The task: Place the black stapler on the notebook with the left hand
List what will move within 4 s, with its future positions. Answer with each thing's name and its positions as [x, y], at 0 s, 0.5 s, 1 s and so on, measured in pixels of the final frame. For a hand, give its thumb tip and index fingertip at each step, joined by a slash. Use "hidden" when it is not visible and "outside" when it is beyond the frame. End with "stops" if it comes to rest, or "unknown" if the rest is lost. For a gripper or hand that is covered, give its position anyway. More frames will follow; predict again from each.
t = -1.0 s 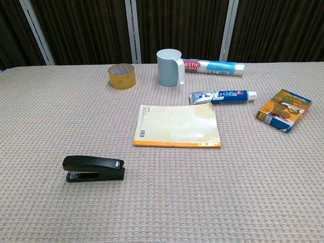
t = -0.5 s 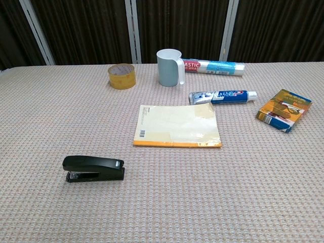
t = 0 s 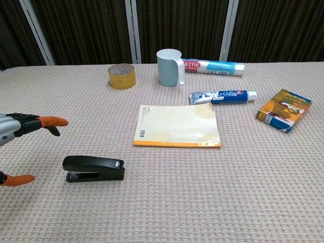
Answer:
black stapler: [94, 169] [94, 169] [94, 168] [95, 167] [93, 142] [129, 113] [163, 112] [172, 123] [172, 123]
left robot hand: [34, 178]/[68, 123] [73, 182]/[101, 139] [94, 180]/[113, 151] [100, 174]/[107, 158] [98, 149]/[103, 133] [133, 118]/[134, 102] [167, 116]/[169, 101] [176, 129]/[188, 95] [155, 113]/[174, 55]

